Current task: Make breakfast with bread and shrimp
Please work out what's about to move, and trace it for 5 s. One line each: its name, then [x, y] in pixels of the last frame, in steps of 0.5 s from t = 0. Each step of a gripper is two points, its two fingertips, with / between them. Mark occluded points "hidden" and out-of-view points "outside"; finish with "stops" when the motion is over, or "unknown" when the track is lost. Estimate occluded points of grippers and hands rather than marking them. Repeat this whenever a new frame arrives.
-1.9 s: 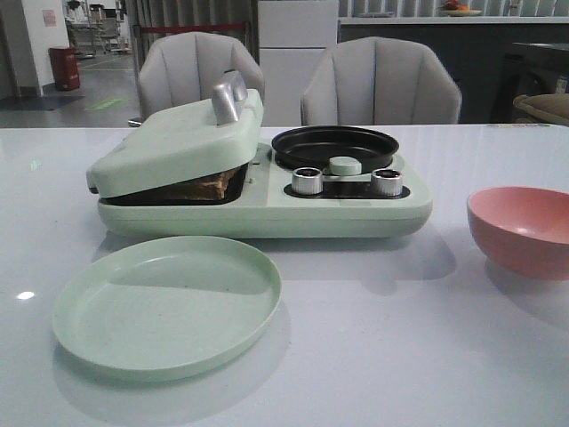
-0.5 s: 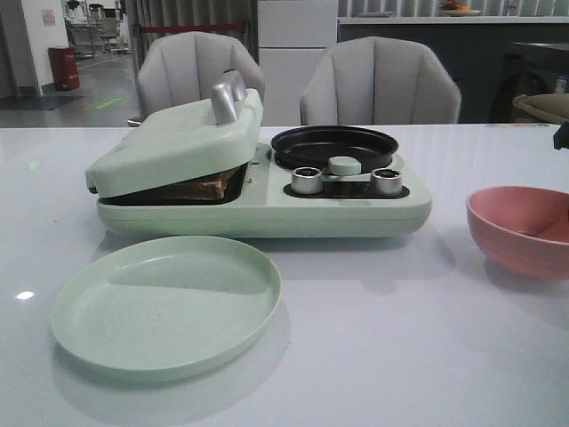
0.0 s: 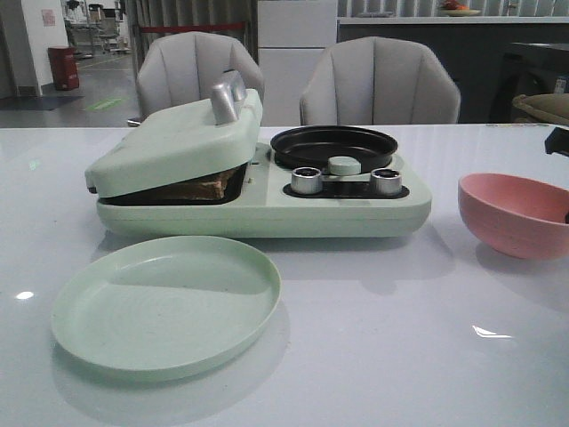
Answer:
pink bowl: [525, 216] [484, 109] [381, 49] [357, 61] [327, 78] [331, 89] [357, 55] [374, 31] [436, 78] [499, 185] [505, 222]
orange shrimp: hidden hidden [370, 74] [352, 93] [327, 118] [331, 147] [329, 155] stops
robot's right gripper: outside [522, 115]/[537, 120] [420, 43]/[433, 45] [394, 46]/[407, 44] [371, 16]/[385, 9] [346, 49]/[355, 36] [401, 46]/[415, 44] [402, 12]/[416, 14] [478, 69]/[495, 72] [549, 165]/[567, 168] [542, 214]/[564, 217]

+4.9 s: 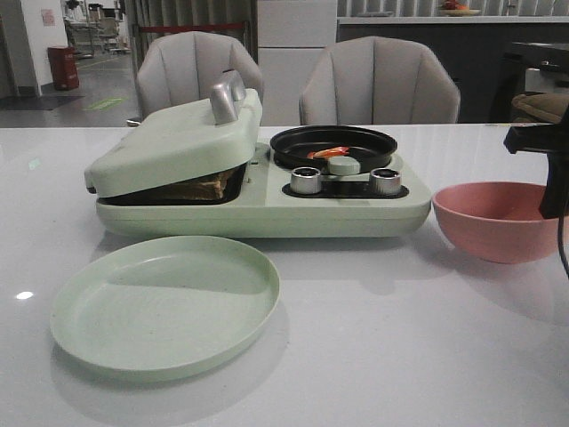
robot's right gripper: [546, 217]/[564, 219] [534, 203]/outside [541, 30]/outside outside outside stops

